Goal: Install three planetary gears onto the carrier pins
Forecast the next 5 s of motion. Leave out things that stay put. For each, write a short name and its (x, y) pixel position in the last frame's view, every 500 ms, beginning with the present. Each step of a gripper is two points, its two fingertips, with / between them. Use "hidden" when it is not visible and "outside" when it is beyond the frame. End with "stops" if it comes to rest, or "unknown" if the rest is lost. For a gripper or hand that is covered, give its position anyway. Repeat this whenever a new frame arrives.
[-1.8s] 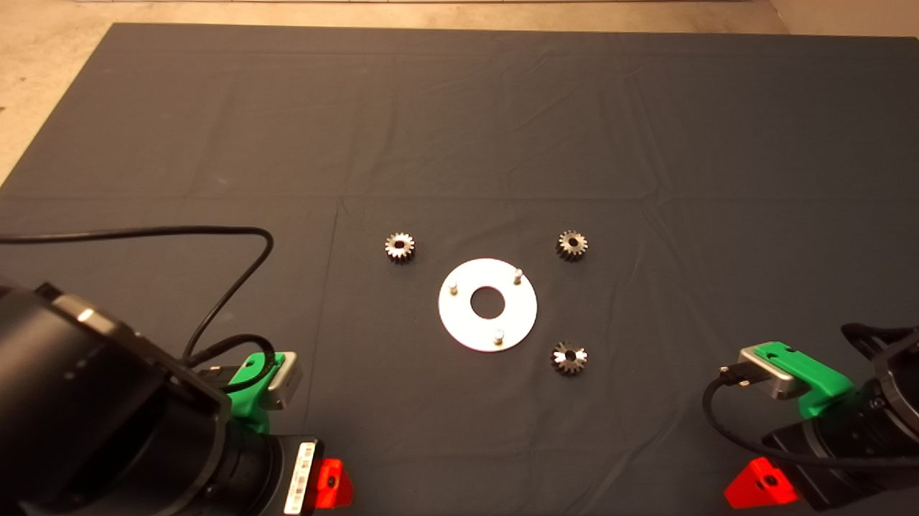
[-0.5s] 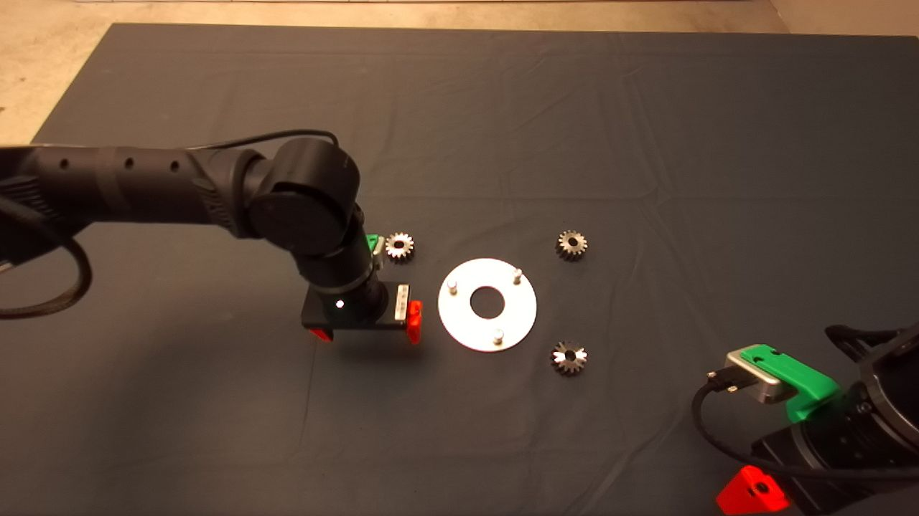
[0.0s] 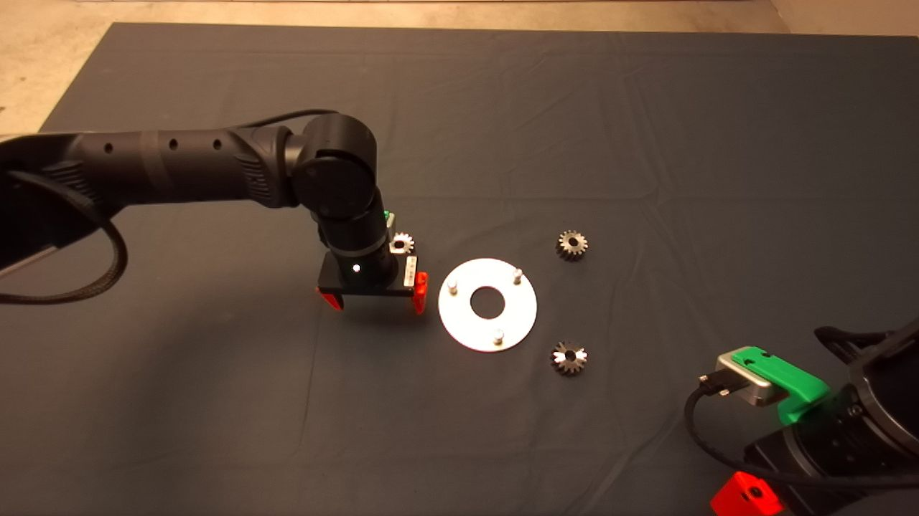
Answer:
robot's left gripper: (348, 312)/(414, 310) (354, 278)/(416, 280) (357, 257)/(418, 260) (379, 254)/(438, 255) (392, 249)/(450, 252) (371, 250)/(430, 256) (388, 251)/(445, 260) (386, 251)/(437, 258) (386, 251)/(432, 257) (384, 249)/(424, 254) (383, 248)/(421, 252)
robot's right gripper: (727, 515)/(801, 480) outside/(800, 488) outside/(800, 493) outside/(800, 497) stops

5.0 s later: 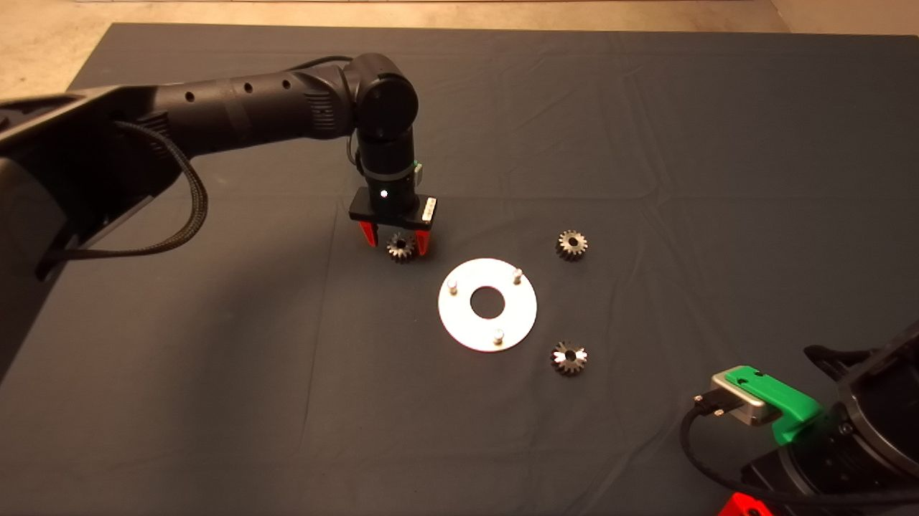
small metal gear: (401, 248) (401, 248) (402, 248) (406, 249) (409, 251) (409, 252) (409, 252) (411, 252) (414, 252) stops
robot's left gripper: (383, 248)/(421, 252) (393, 246)/(427, 249) (395, 248)/(427, 251) (399, 250)/(428, 254) (402, 255)/(431, 258) (403, 263)/(431, 266) (403, 262)/(431, 266) (403, 262)/(431, 267) (412, 259)/(440, 263) stops

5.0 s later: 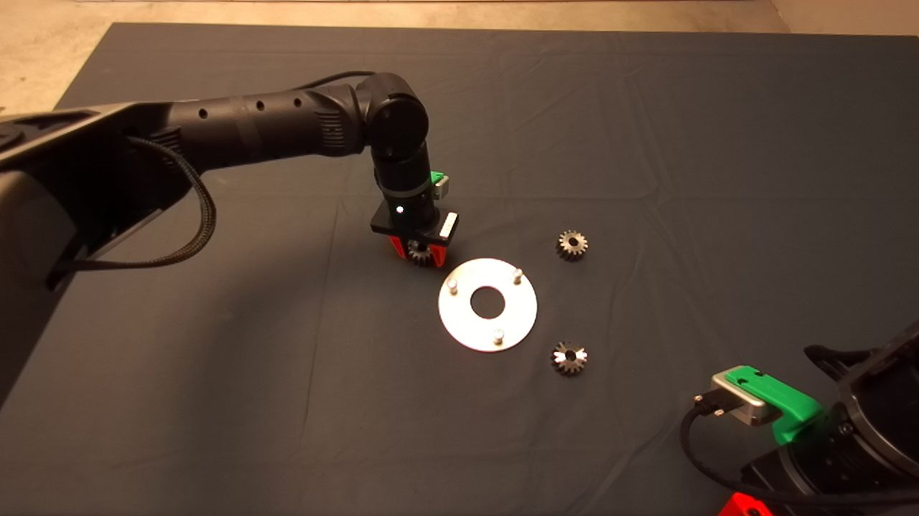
robot's left gripper: (414, 259)/(440, 263) (410, 255)/(437, 258) (409, 254)/(436, 256) (411, 254)/(438, 256) (415, 254)/(438, 256) (416, 254)/(437, 256) (416, 254)/(434, 256) (404, 244)/(422, 246) (405, 249)/(424, 250) (415, 259)/(434, 261) (422, 266)/(441, 268)
robot's right gripper: outside/(801, 501) outside/(801, 501) outside/(801, 501) outside/(801, 502) outside/(801, 502) outside/(801, 502) outside/(801, 502) outside/(802, 506) outside/(810, 506) outside/(828, 507) outside/(828, 507)

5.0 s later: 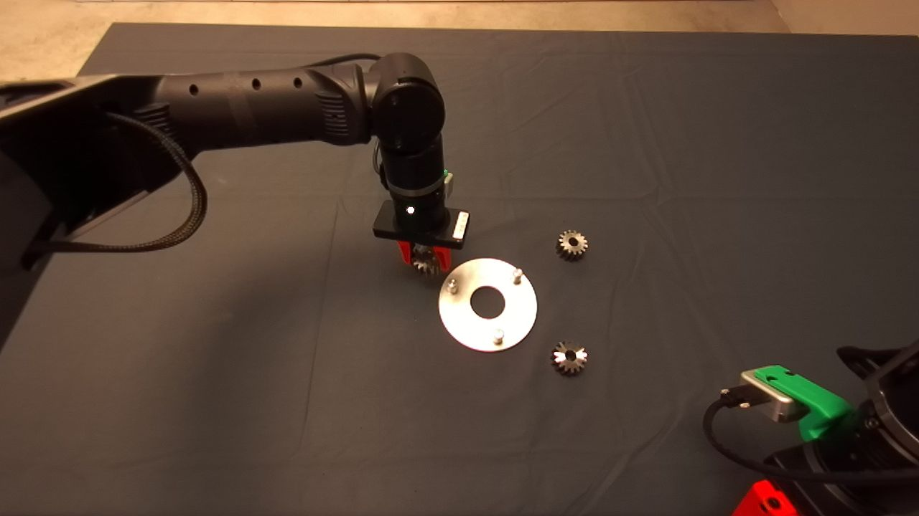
small metal gear: (427, 261) (437, 268) (442, 274) (447, 281) (453, 288) (457, 291) (457, 286) (455, 283) stops
robot's left gripper: (422, 266)/(441, 268) (433, 272)/(452, 275) (438, 278)/(457, 281) (442, 282)/(461, 285) (449, 292)/(469, 295) (452, 292)/(471, 296) (451, 286)/(470, 290) (454, 282)/(472, 287) (443, 282)/(461, 287) stops

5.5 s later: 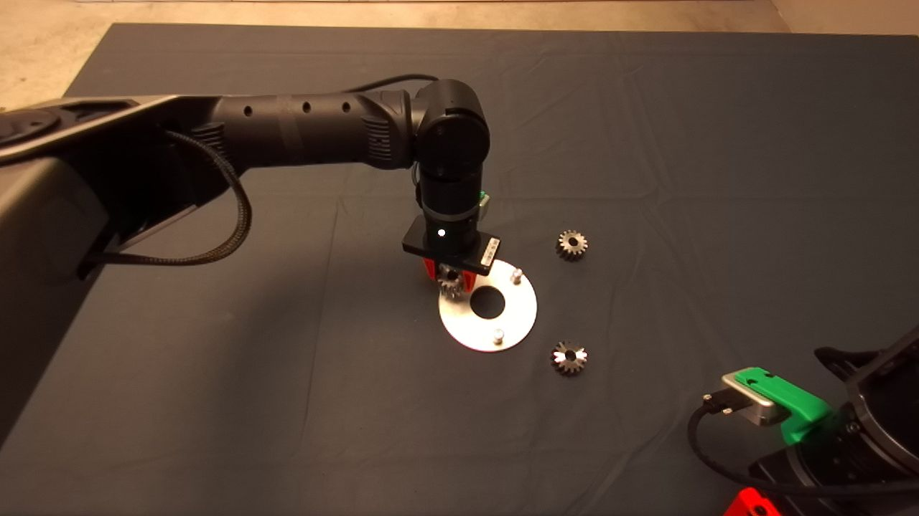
robot's left gripper: (444, 282)/(467, 288) (440, 281)/(470, 288) (432, 278)/(470, 287) (366, 298)/(415, 305) (324, 341)/(386, 350) (305, 394)/(380, 398) (298, 429)/(378, 423) (296, 435)/(377, 427) stops
robot's right gripper: outside/(811, 505) outside/(811, 507) outside/(811, 507) (710, 483)/(779, 455) (648, 407)/(704, 373) (619, 396)/(671, 357) (607, 370)/(662, 338) (584, 391)/(636, 356) (560, 389)/(608, 347) (555, 393)/(597, 345) (556, 398)/(596, 350)

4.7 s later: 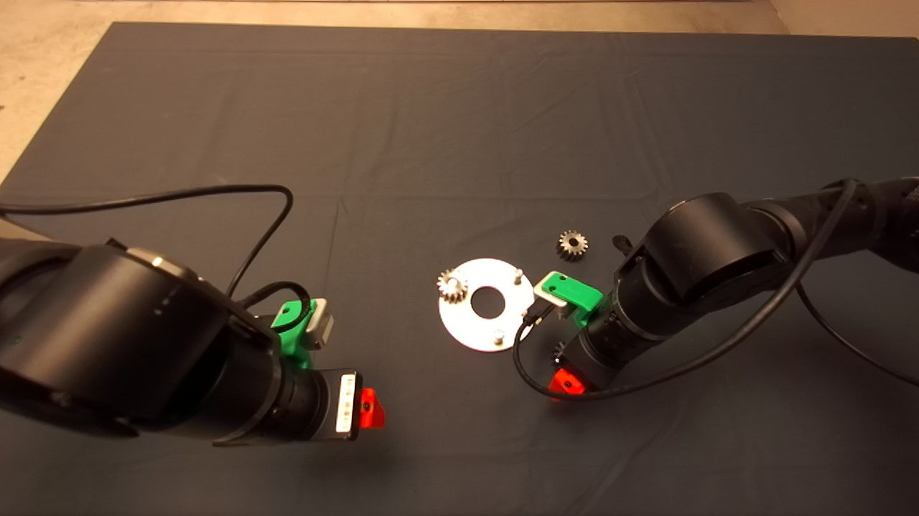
robot's right gripper: (555, 395)/(596, 347) (558, 395)/(598, 348) (560, 395)/(600, 349) (557, 392)/(597, 347) (555, 389)/(594, 344) (554, 383)/(593, 339) (555, 380)/(593, 336) (560, 376)/(595, 337) (564, 373)/(596, 338) stops

